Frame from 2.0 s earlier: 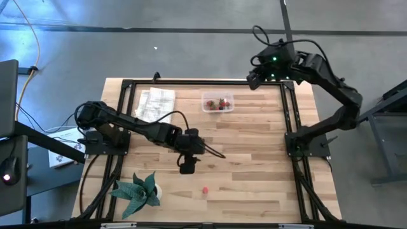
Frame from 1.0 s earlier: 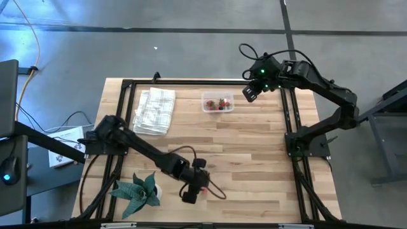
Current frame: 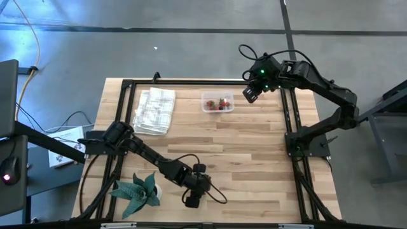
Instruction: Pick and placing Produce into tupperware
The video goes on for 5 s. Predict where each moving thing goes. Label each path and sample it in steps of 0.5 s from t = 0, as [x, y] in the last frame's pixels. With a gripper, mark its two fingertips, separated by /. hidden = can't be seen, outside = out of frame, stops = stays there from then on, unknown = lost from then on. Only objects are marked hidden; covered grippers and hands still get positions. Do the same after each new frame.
robot's left gripper: [206, 187]/[205, 194] [205, 188]/[204, 191] [205, 189]/[205, 190] [213, 161]/[213, 164] [219, 126]/[220, 129] [222, 121]/[222, 125] stops
robot's right gripper: [248, 87]/[251, 83] [248, 87]/[251, 83] [247, 87]/[251, 83] [243, 97]/[246, 94] [238, 113]/[241, 108] [231, 126]/[233, 120] [223, 130]/[225, 124] [229, 127]/[230, 121] [226, 125]/[227, 119] [225, 129]/[225, 123] [224, 129]/[224, 127]

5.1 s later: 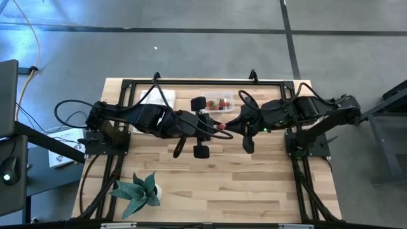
pink raspberry: [221, 127] [223, 122] [230, 110] hidden hidden hidden [226, 107] stops
robot's left gripper: [223, 121]/[223, 125] [224, 121]/[224, 126] [221, 104]/[223, 122] [194, 100]/[200, 116] [184, 102]/[191, 117] [184, 102]/[191, 117] [181, 100]/[188, 114] [174, 106]/[179, 118] [163, 106]/[168, 115] [161, 111]/[165, 119] [160, 112]/[165, 119]
robot's right gripper: [224, 129]/[224, 128] [226, 126]/[226, 126] [230, 116]/[230, 116] [229, 93]/[229, 93] [222, 100]/[222, 100] [223, 104]/[225, 102] [232, 89]/[233, 87] [274, 88]/[274, 88] [277, 106]/[277, 106] [261, 112]/[261, 112] [257, 114]/[257, 114]

